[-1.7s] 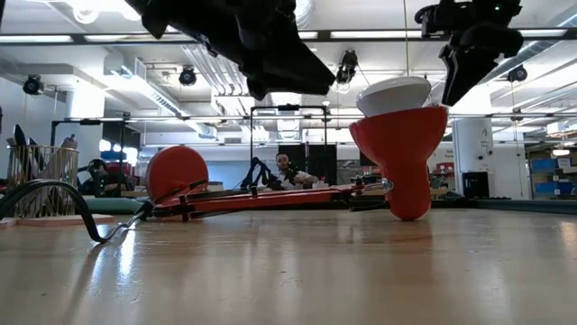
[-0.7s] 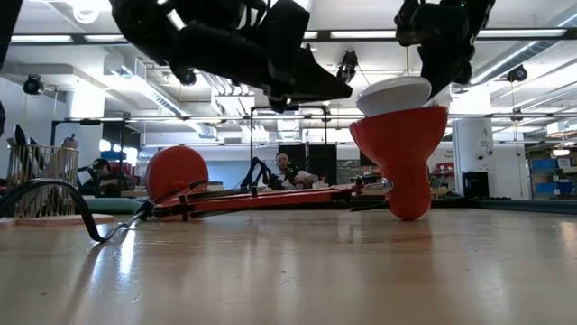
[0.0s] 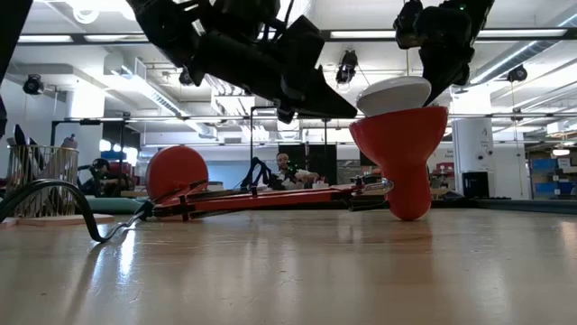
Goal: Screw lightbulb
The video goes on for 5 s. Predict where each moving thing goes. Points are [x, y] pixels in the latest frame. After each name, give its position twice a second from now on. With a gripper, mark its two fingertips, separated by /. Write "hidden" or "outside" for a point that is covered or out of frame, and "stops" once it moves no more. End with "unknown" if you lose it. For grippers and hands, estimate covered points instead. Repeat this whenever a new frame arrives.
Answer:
robot's left gripper: [357, 112]/[357, 112] [356, 116]/[356, 116] [360, 107]/[360, 107] [342, 105]/[342, 105] [371, 110]/[371, 110] [363, 111]/[363, 111] [349, 116]/[349, 116] [355, 103]/[355, 103] [360, 92]/[360, 92] [348, 114]/[348, 114] [344, 114]/[344, 114]
robot's right gripper: [421, 106]/[421, 106] [424, 104]/[424, 104] [428, 103]/[428, 103] [427, 103]/[427, 103] [422, 102]/[422, 102] [430, 103]/[430, 103] [439, 96]/[439, 96] [454, 102]/[454, 102] [449, 95]/[449, 95] stops

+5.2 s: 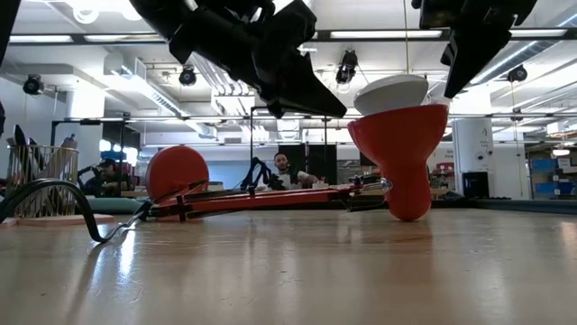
robot's left gripper: [344, 113]/[344, 113] [348, 123]/[348, 123] [372, 104]/[372, 104] [367, 107]/[367, 107] [341, 123]/[341, 123] [359, 105]/[359, 105] [364, 108]/[364, 108] [351, 116]/[351, 116] [358, 103]/[358, 103] [355, 103]/[355, 103] [358, 109]/[358, 109]
robot's right gripper: [450, 95]/[450, 95] [444, 96]/[444, 96] [413, 97]/[413, 97] [413, 103]/[413, 103] [447, 101]/[447, 101] [434, 103]/[434, 103] [430, 97]/[430, 97] [441, 98]/[441, 98] [436, 93]/[436, 93] [439, 96]/[439, 96] [434, 97]/[434, 97]

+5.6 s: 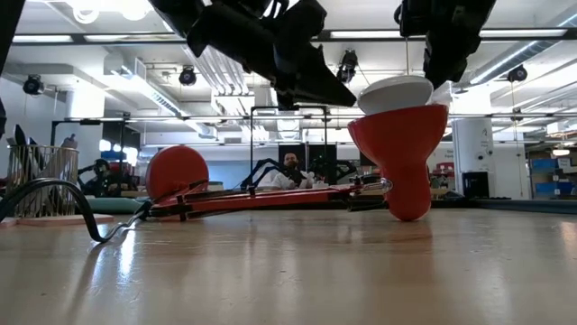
robot's right gripper: [425, 93]/[425, 93] [429, 90]/[429, 90] [429, 92]/[429, 92] [439, 88]/[439, 88] [434, 98]/[434, 98] [428, 98]/[428, 98] [443, 91]/[443, 91] [421, 98]/[421, 98] [429, 92]/[429, 92] [421, 91]/[421, 91] [433, 80]/[433, 80]

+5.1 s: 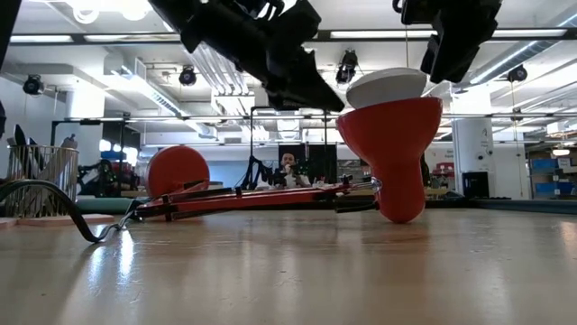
robot's left gripper: [341, 108]/[341, 108] [348, 99]/[348, 99] [338, 105]/[338, 105] [345, 96]/[345, 96] [336, 108]/[336, 108] [345, 97]/[345, 97] [328, 115]/[328, 115] [329, 70]/[329, 70] outside outside outside
robot's right gripper: [436, 78]/[436, 78] [423, 91]/[423, 91] [437, 78]/[437, 78] [422, 81]/[422, 81] [433, 64]/[433, 64] [426, 89]/[426, 89] [443, 63]/[443, 63] [446, 40]/[446, 40] [443, 10]/[443, 10] outside outside

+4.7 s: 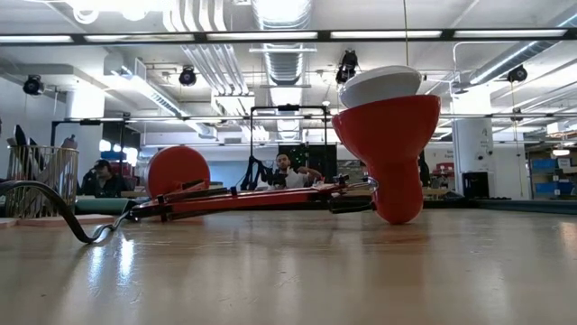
robot's left gripper: outside outside outside [309, 34]/[310, 29] [300, 62]/[302, 58] [346, 65]/[348, 62] [348, 97]/[351, 95] [331, 101]/[334, 100] [330, 83]/[332, 80] [332, 81]/[334, 79] [339, 79]/[341, 76]
robot's right gripper: outside outside/[444, 3] [450, 61]/[454, 67] [426, 80]/[428, 85] [426, 83]/[426, 84] [427, 77]/[427, 77] [429, 72]/[429, 72] [421, 48]/[421, 48] [421, 68]/[421, 68] [421, 77]/[421, 77] [421, 75]/[421, 75]

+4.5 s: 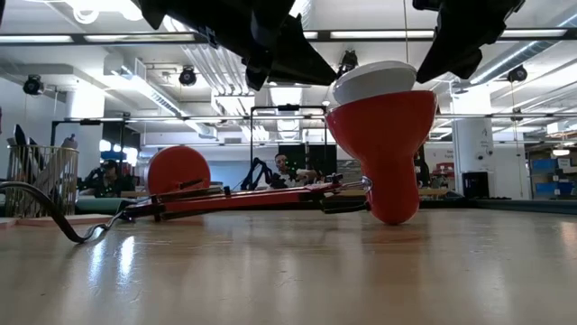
white light bulb: [379, 98] [381, 99] [382, 99] [382, 99] [385, 99] [385, 99] [386, 97] [381, 95] [372, 91] [364, 87] [360, 85]
red swing-arm desk lamp: [312, 168] [313, 169] [313, 169] [313, 169] [313, 169] [313, 169] [311, 167] [310, 166] [306, 164] [301, 162] [299, 162]
robot's left gripper: [332, 81]/[334, 79] [339, 79]/[341, 76] [339, 87]/[342, 84] [331, 85]/[334, 82] [340, 92]/[343, 90] [328, 100]/[331, 98] [344, 94]/[347, 91] [322, 112]/[324, 111] [327, 100]/[329, 97] [319, 107]/[321, 106] [286, 89]/[287, 86]
robot's right gripper: [421, 77]/[421, 77] [421, 75]/[421, 75] [425, 59]/[425, 59] [417, 59]/[417, 59] [416, 71]/[416, 71] [418, 55]/[418, 55] [421, 76]/[421, 76] [415, 39]/[415, 39] [405, 73]/[405, 73] [403, 61]/[403, 61] [414, 60]/[414, 60]

